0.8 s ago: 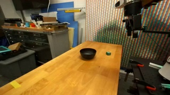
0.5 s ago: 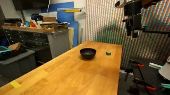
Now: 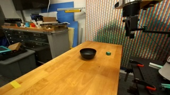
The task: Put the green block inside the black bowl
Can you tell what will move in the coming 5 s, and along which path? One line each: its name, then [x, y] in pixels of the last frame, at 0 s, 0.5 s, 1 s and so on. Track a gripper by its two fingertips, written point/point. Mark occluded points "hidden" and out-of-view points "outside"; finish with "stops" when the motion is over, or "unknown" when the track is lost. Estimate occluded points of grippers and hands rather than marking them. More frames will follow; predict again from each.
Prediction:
green block: [108, 53] [108, 53] [108, 53] [108, 53] [108, 53] [108, 53] [108, 53] [109, 53] [108, 49] [105, 44] [98, 42]
gripper: [128, 36]/[132, 38] [119, 39]/[116, 41] [117, 41]/[111, 43] [116, 44]/[109, 46] [114, 47]/[107, 48] [113, 49]/[106, 50] [112, 52]/[106, 53] [110, 54]/[107, 54] [110, 52]/[107, 52] [107, 45]/[104, 46] [99, 41]/[97, 42]

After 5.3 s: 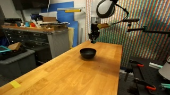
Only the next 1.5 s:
green block: [93, 41] [89, 48] [87, 52] [87, 54]
gripper: [95, 42]/[92, 43] [89, 48]/[87, 49] [89, 51]/[85, 54] [89, 49]/[84, 52]

